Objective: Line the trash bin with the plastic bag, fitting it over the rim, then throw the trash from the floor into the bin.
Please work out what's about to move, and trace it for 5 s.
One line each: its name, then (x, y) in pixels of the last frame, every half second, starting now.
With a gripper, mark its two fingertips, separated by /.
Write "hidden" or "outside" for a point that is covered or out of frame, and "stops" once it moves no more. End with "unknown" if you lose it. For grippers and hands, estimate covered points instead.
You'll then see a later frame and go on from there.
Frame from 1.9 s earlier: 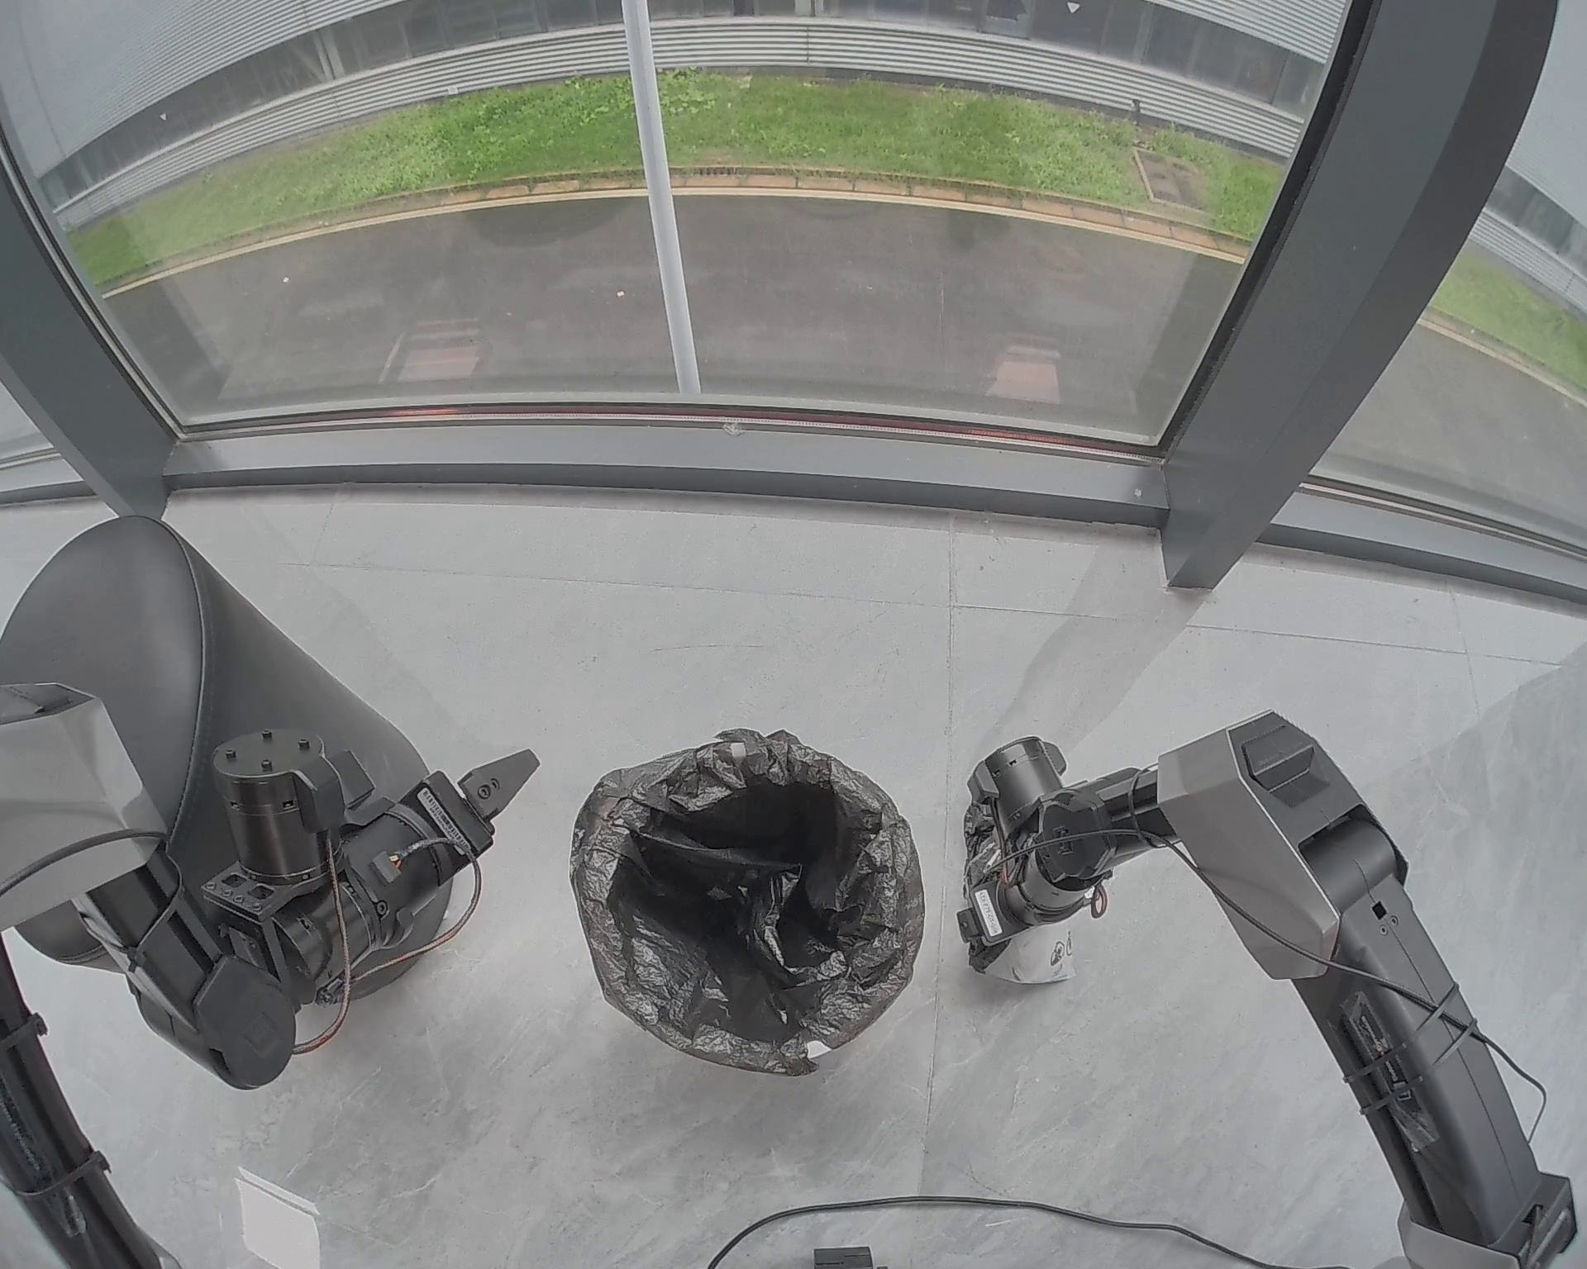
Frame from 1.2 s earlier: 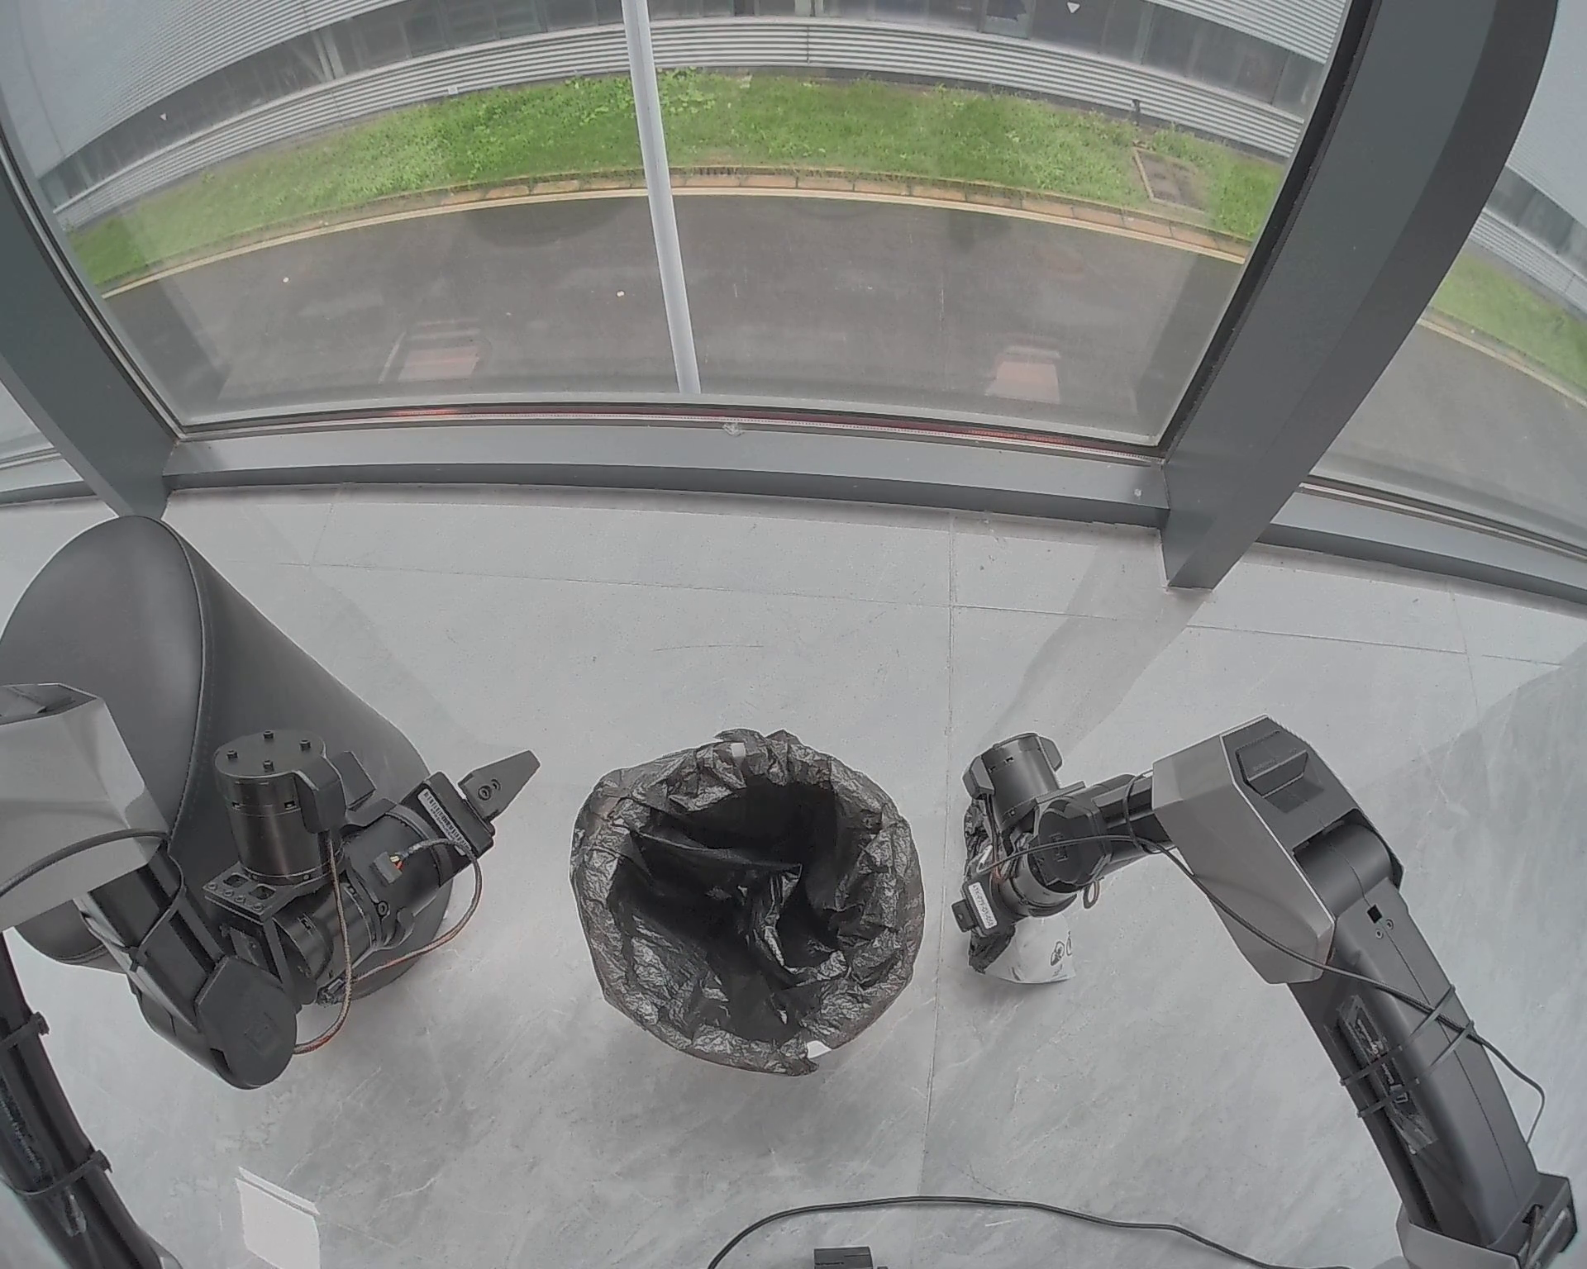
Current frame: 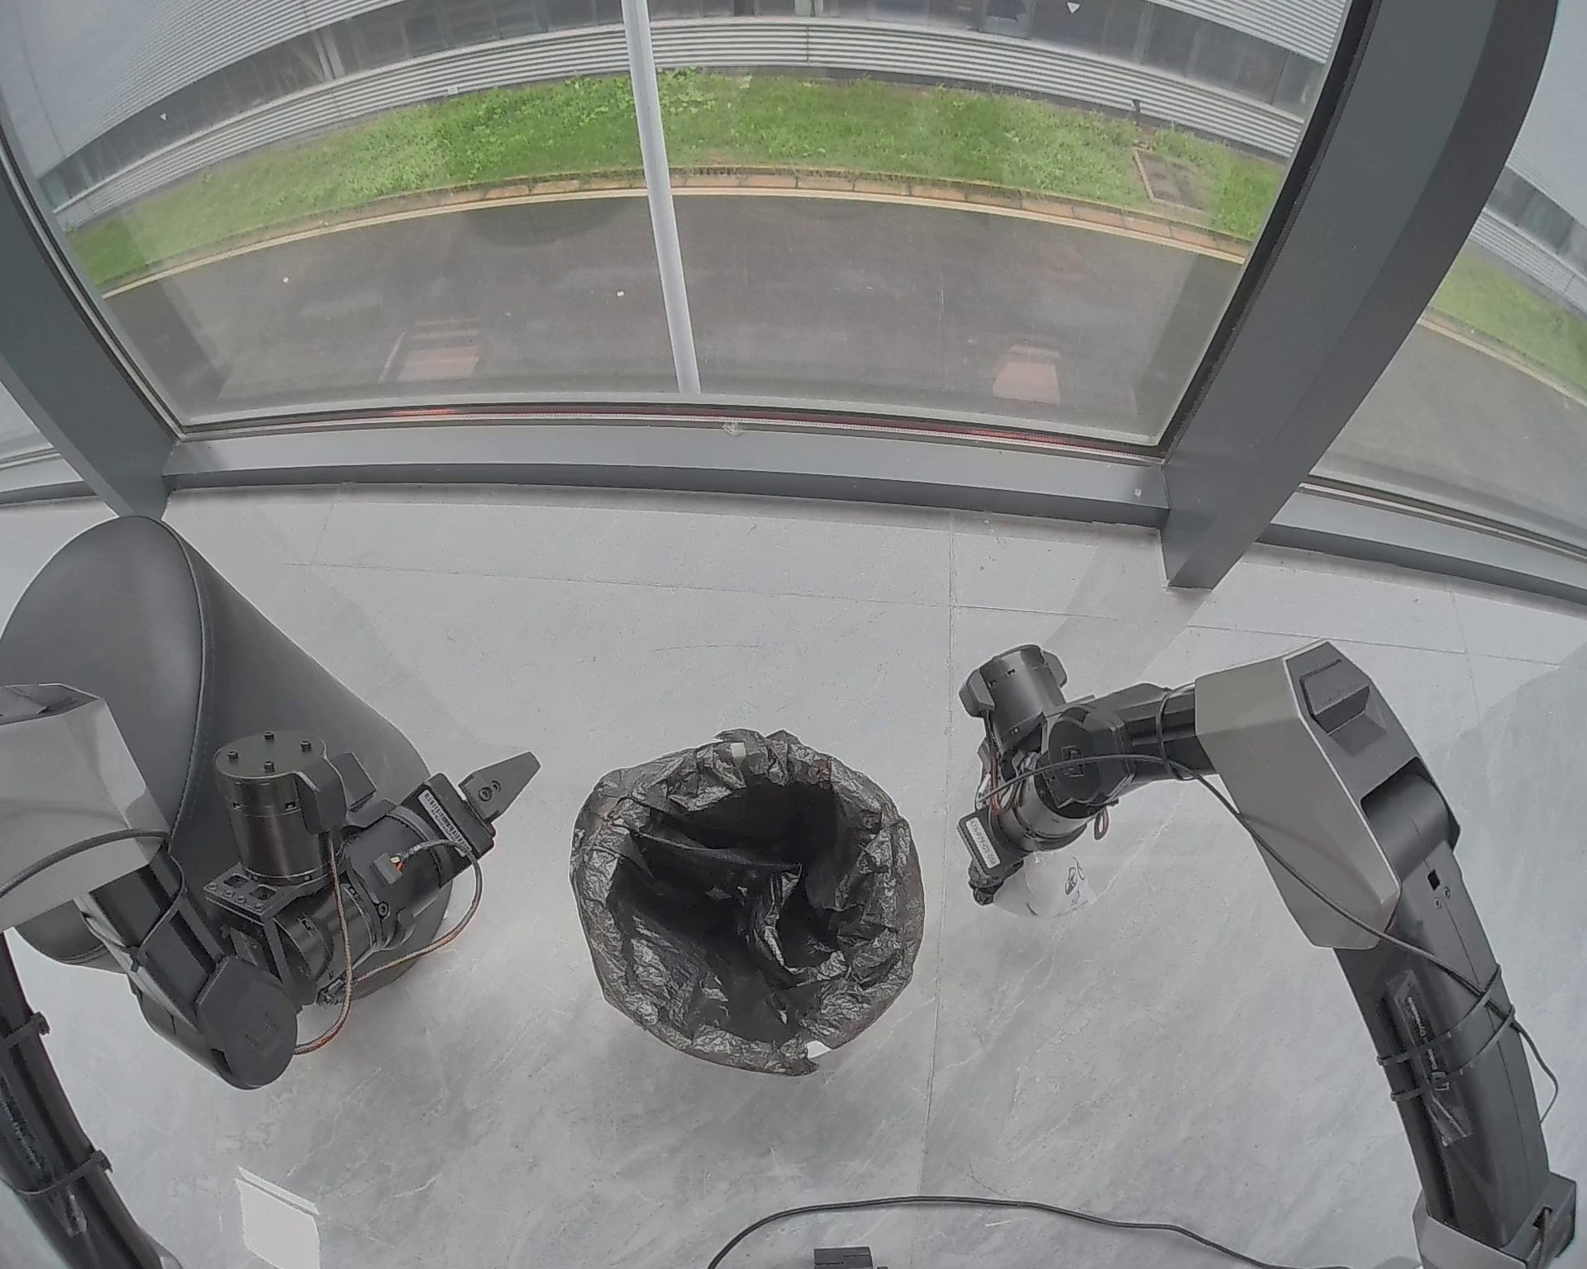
crumpled black plastic package with white label: (1029, 825) (977, 701) (826, 669) (771, 783) (811, 845) (791, 875) (772, 905) (750, 922) (740, 924) stops
robot's right gripper: (1004, 844)/(1011, 840) (945, 730)/(952, 725) (800, 707)/(808, 699) (741, 811)/(749, 802) (777, 866)/(784, 858) (736, 883)/(744, 875) (671, 907)/(749, 839) (651, 913)/(763, 822) (703, 1008)/(850, 1000) (791, 1057)/(961, 1057) (924, 1224)/(1099, 1149)

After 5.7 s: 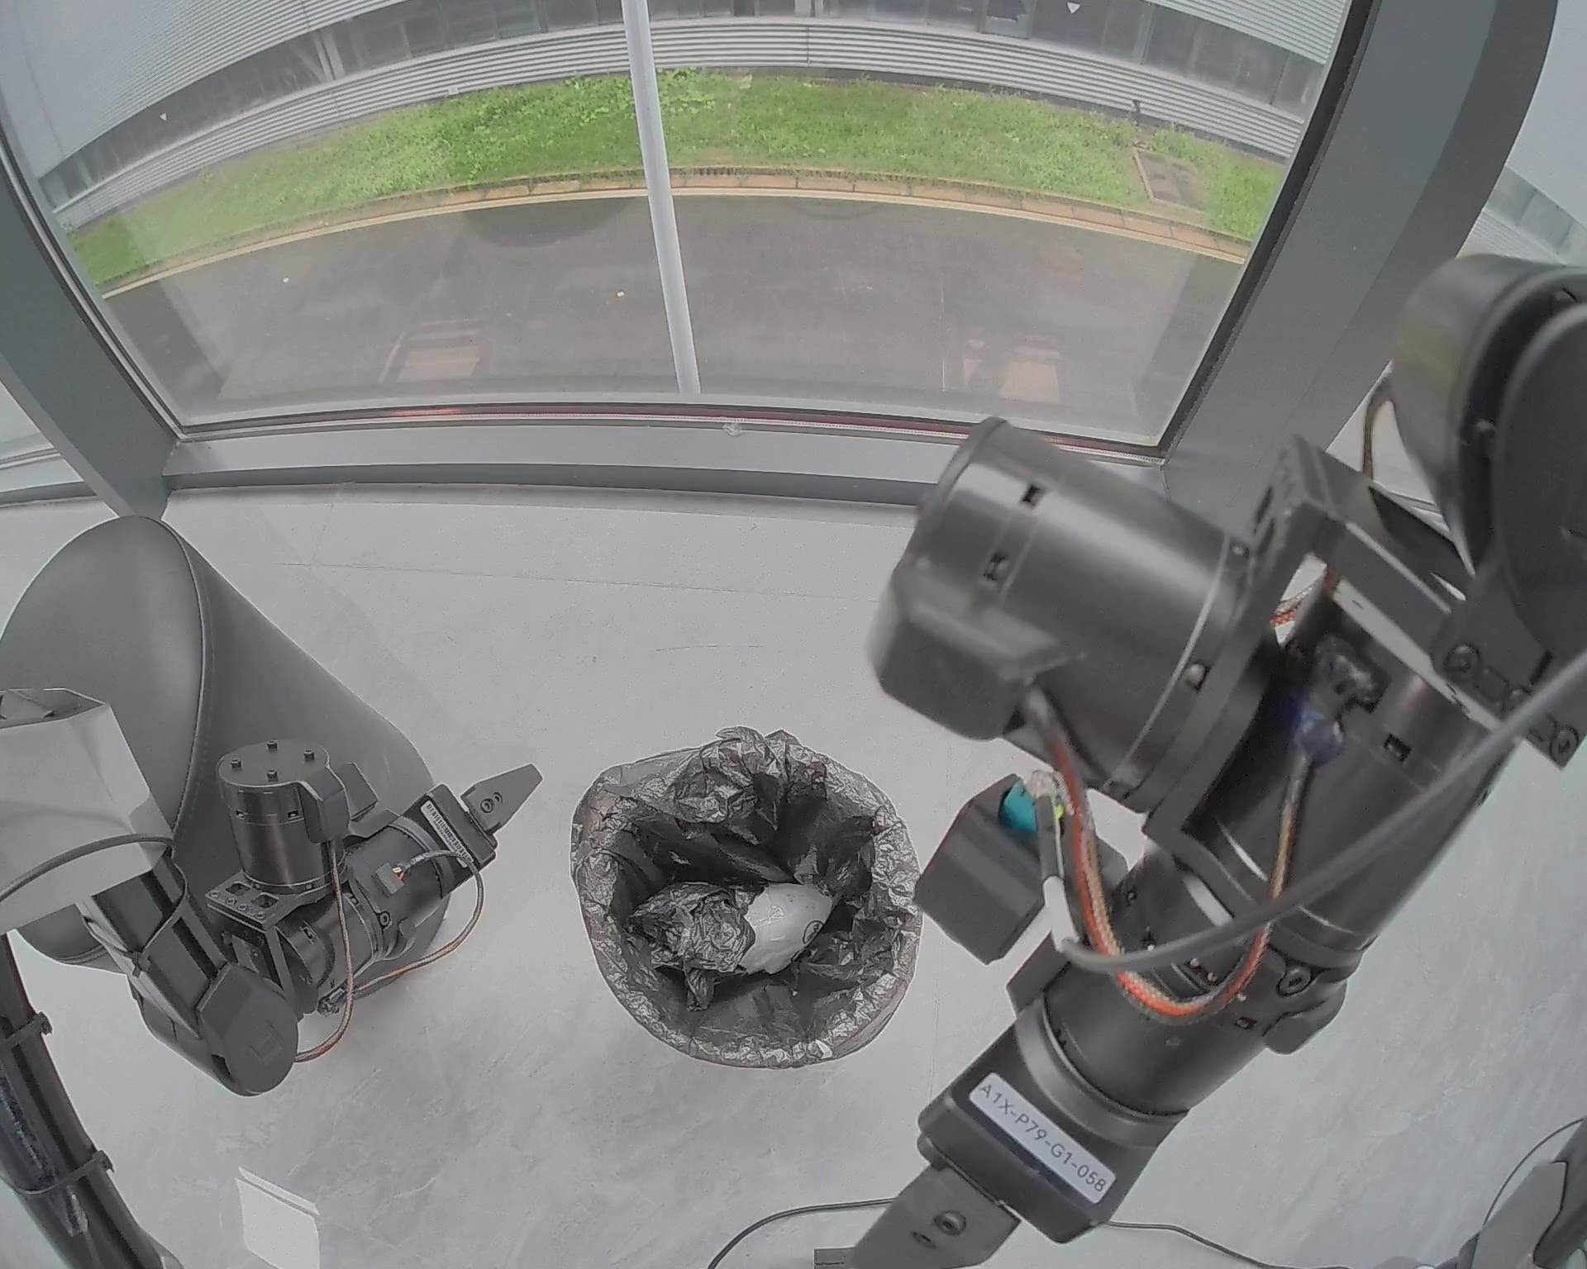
robot's left gripper: (462, 849)/(540, 789) (463, 848)/(541, 788) (465, 849)/(542, 790) (468, 856)/(545, 797) (468, 857)/(545, 799) (450, 821)/(527, 760) (446, 791)/(523, 728) (448, 791)/(526, 728) (453, 794)/(531, 732) (454, 797)/(532, 734) (463, 802)/(543, 741)
robot's right gripper: (869, 1267)/(1032, 1102) (605, 994)/(784, 882) (543, 722)/(703, 701) (579, 790)/(718, 778) (613, 855)/(748, 838) (652, 888)/(779, 869) (670, 911)/(789, 893) (667, 884)/(782, 871) (686, 931)/(796, 915) (683, 882)/(800, 875) (647, 824)/(789, 831)

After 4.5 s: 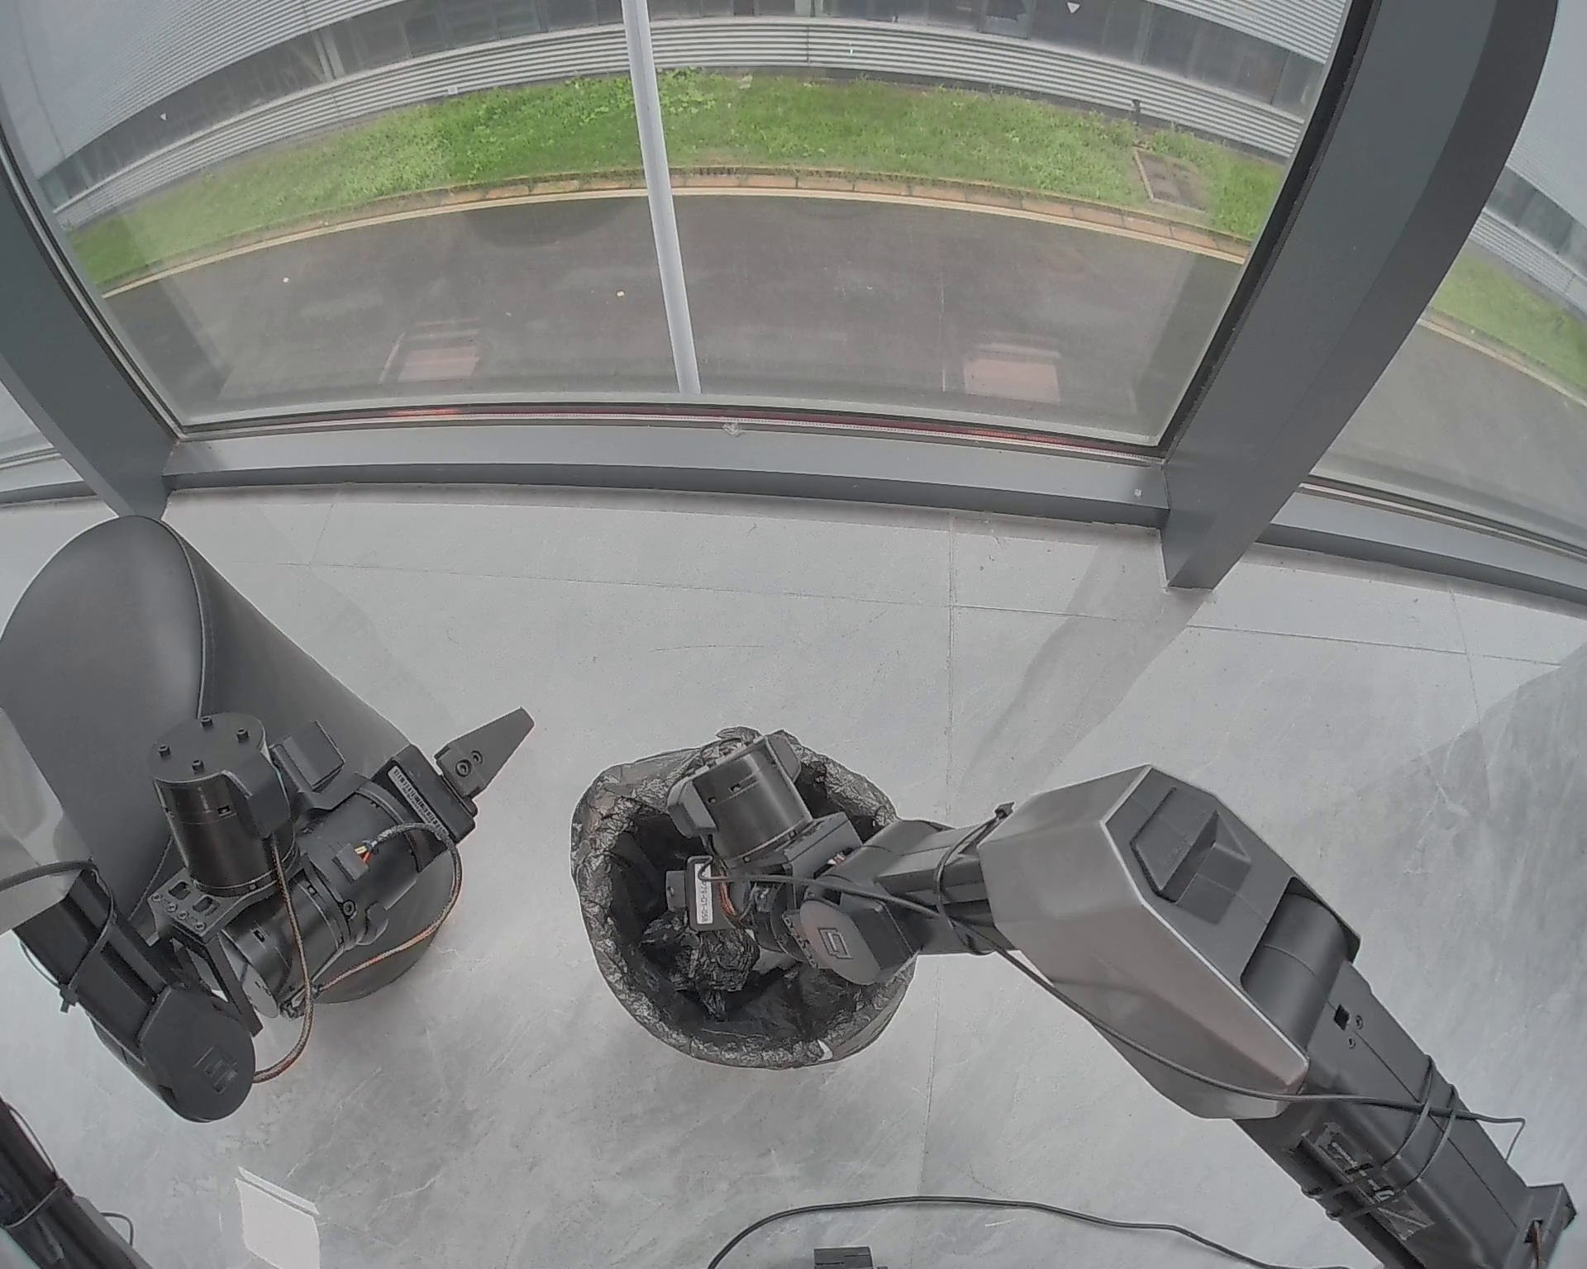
robot's left gripper: (454, 797)/(532, 734) (463, 802)/(543, 741) (442, 789)/(526, 733) (327, 763)/(426, 730) (172, 838)/(270, 828) (13, 964)/(78, 987) outside/(27, 1042) (8, 1070)/(65, 1078) (54, 1075)/(142, 1102) (75, 1076)/(187, 1137) (82, 1081)/(195, 1143)
robot's right gripper: (683, 882)/(800, 875) (647, 824)/(789, 831) (753, 850)/(923, 851) (1142, 634)/(1277, 674) (1433, 572)/(1524, 613) outside outside outside outside (1550, 1012)/outside (1500, 1062)/outside

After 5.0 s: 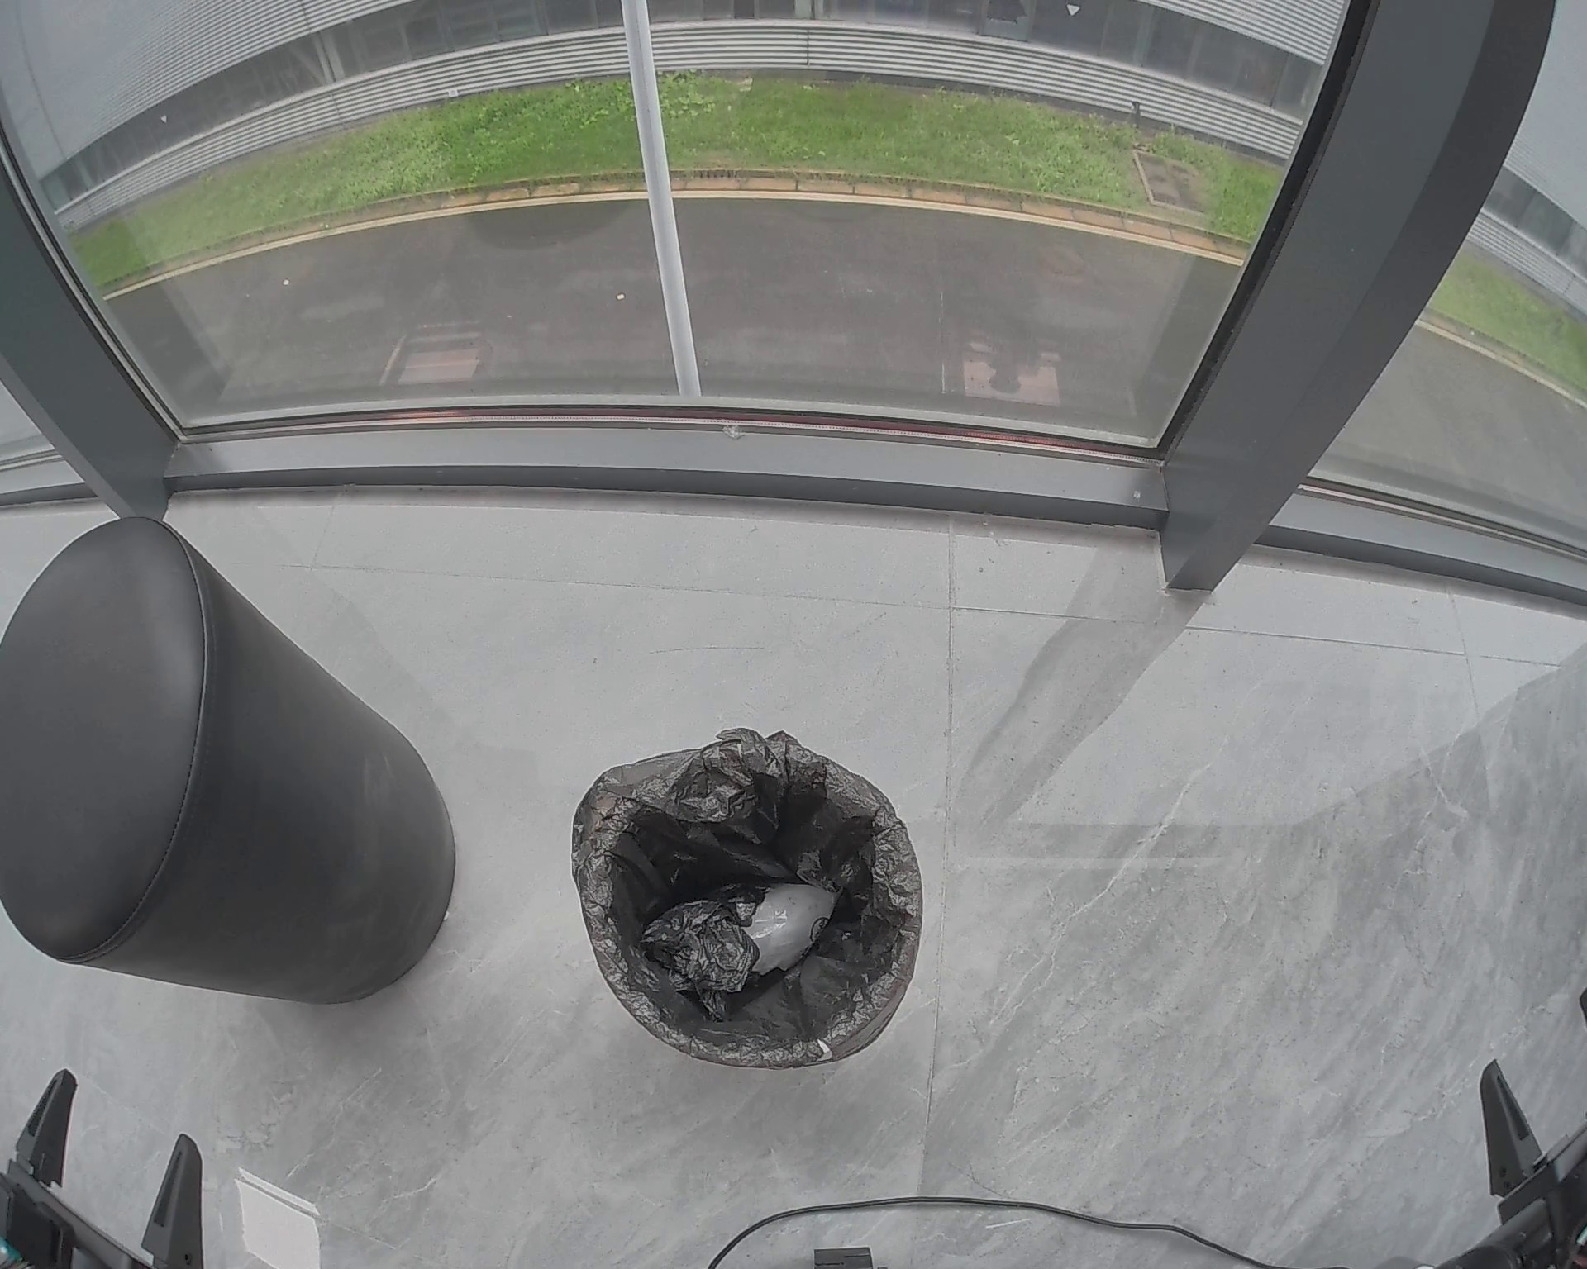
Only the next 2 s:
robot's right gripper: (1500, 1062)/outside (1522, 1038)/outside (1495, 1067)/(1585, 998) stops

